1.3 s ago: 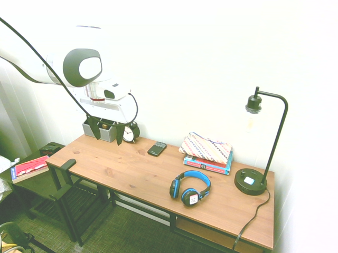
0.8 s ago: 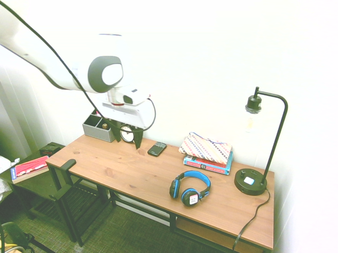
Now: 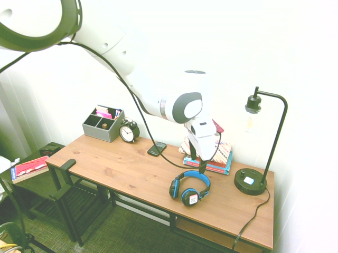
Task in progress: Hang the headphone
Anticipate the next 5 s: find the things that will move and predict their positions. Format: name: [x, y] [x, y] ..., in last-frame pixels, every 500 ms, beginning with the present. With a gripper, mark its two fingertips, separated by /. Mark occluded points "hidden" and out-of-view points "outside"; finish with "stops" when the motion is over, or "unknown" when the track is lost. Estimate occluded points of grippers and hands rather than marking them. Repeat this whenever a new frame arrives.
blue and black headphones: [190, 188] [190, 188] [190, 188] [190, 188] [199, 189] [201, 186] [158, 160] [102, 151] [74, 164] [61, 184] [56, 195]
gripper: [203, 173]/[196, 160] [203, 179]/[197, 166] [205, 181]/[199, 168] [204, 180]/[199, 171] [202, 178]/[201, 175] [198, 171]/[198, 171] [158, 141]/[158, 141] [90, 137]/[90, 136] [51, 155]/[51, 155] [46, 176]/[46, 176] [41, 187]/[41, 187]

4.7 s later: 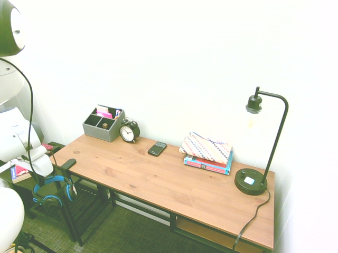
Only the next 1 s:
blue and black headphones: [54, 193] [57, 197] [61, 200]
gripper: [43, 183]/[43, 183] [46, 190]/[46, 190] [49, 192]/[49, 192]

